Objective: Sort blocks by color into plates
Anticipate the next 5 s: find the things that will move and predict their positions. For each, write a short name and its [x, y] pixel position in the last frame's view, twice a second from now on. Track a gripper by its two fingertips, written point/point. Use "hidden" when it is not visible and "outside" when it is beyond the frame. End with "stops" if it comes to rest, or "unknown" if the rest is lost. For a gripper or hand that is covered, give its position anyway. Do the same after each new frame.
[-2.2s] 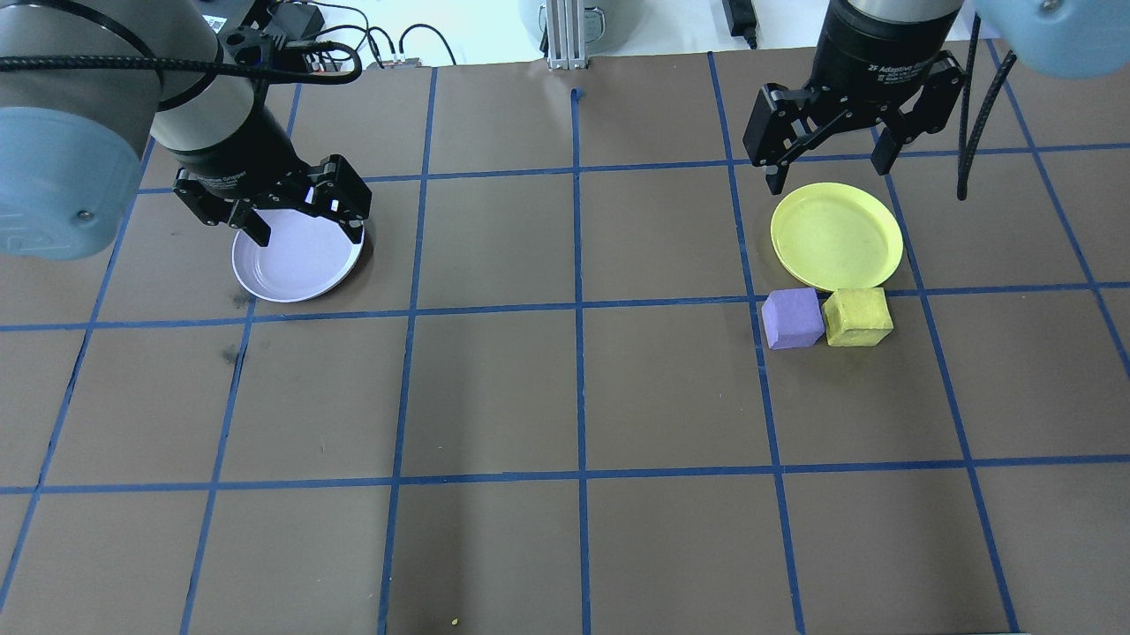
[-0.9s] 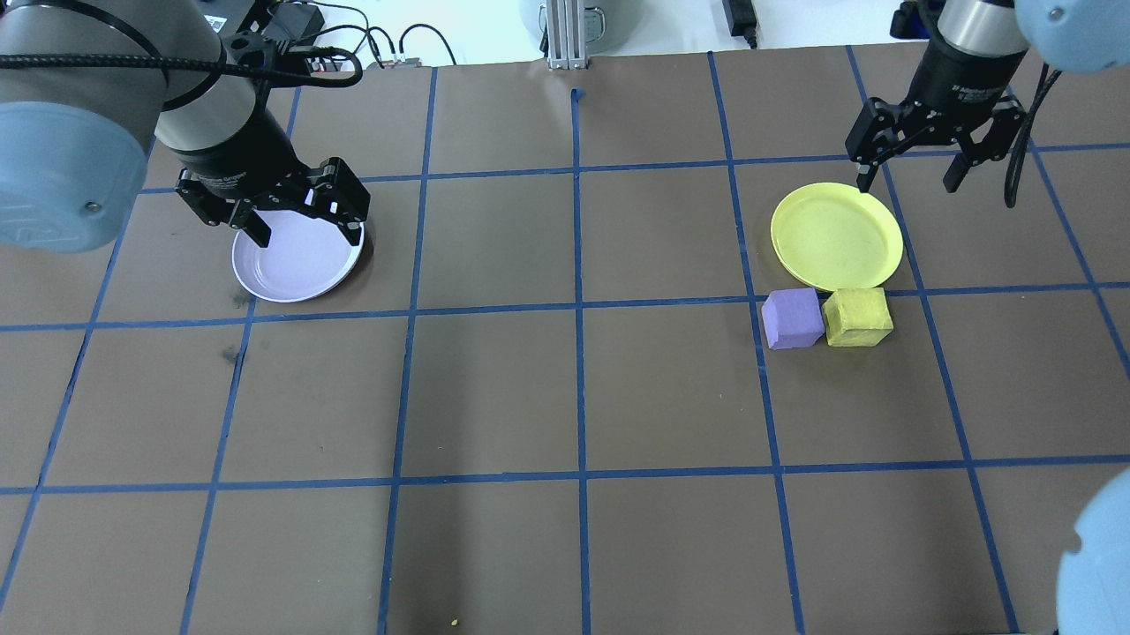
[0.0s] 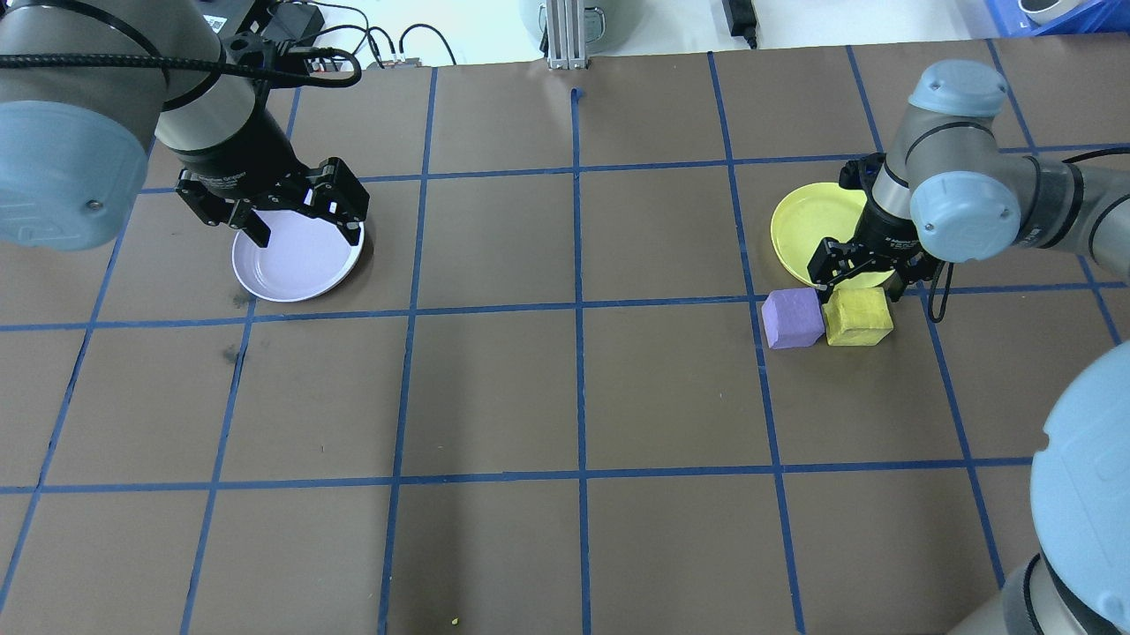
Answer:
yellow block: [858, 316] [862, 312] [872, 284] [875, 234] [861, 224] [851, 223] [846, 224] hidden hidden hidden hidden
purple block: [793, 317] [793, 317] [793, 317] [793, 317] [793, 317] [793, 317] [793, 317] [793, 317] [793, 317] [787, 313] [753, 310]
right gripper: [823, 300]/[893, 298] [838, 304]/[893, 296] [850, 272]/[900, 263] [854, 222]/[905, 212] [839, 213]/[890, 205] [830, 205]/[893, 201] [782, 216]/[852, 213] [759, 275]/[829, 266] [754, 312]/[823, 300] [756, 318]/[816, 304] [729, 319]/[781, 304]

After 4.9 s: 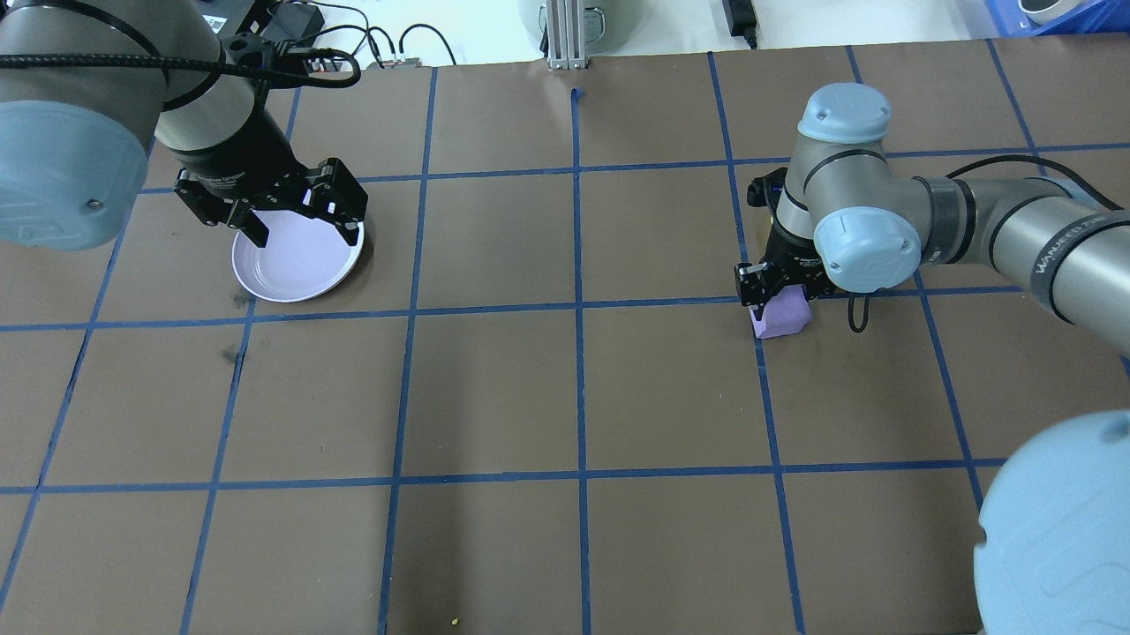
purple block: [780, 309] [650, 316] [530, 323] [489, 335] stops
left gripper: [263, 245]/[353, 243] [263, 245]/[353, 243] [263, 245]/[353, 243] [263, 245]/[353, 243] [263, 245]/[353, 243] [272, 251]/[363, 241] [330, 276]/[422, 254] [386, 315]/[473, 291] [417, 335]/[497, 315] [440, 346]/[515, 329] [448, 357]/[520, 342]
right gripper: [757, 317]/[809, 302] [625, 325]/[680, 311] [504, 330]/[559, 318] [457, 343]/[518, 330] [474, 336]/[548, 324] [606, 274]/[688, 272] [728, 223]/[825, 228] [763, 202]/[867, 208] [769, 198]/[875, 201] [774, 199]/[882, 199] [778, 199]/[888, 199]

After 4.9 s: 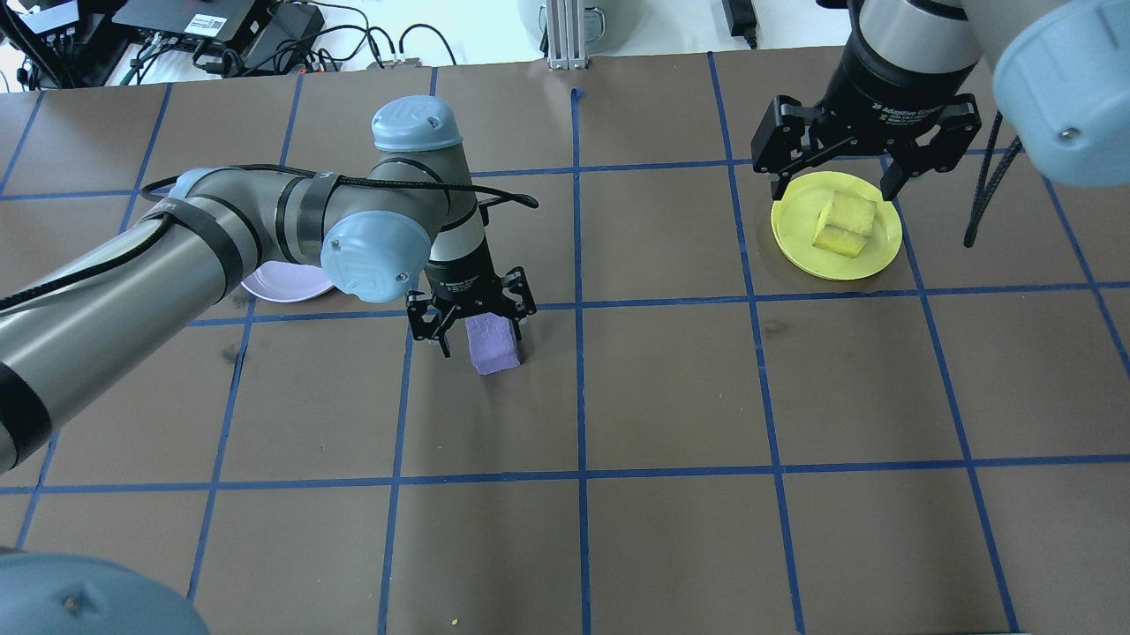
purple block: [493, 342] [493, 342] [499, 339] [474, 330] [349, 248] [275, 204] [265, 224] [271, 236] [293, 238] stops
left gripper: [447, 356]/[519, 340] [454, 361]/[523, 345] [469, 341]/[521, 332] [447, 327]/[498, 323] [317, 236]/[379, 243] [243, 185]/[300, 205] [235, 206]/[287, 226] [243, 216]/[294, 237] [245, 224]/[305, 232] [240, 188]/[310, 196] [255, 158]/[339, 162]

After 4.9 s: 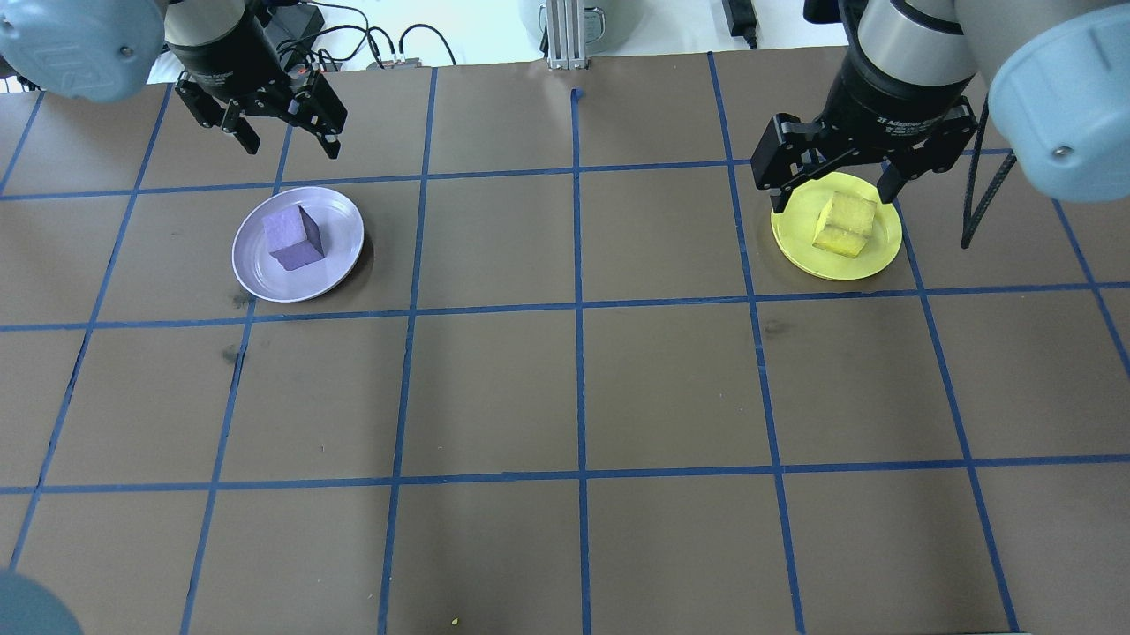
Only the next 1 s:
left gripper: [252, 152]/[334, 157] [262, 181]/[357, 181] [264, 205]/[366, 203]

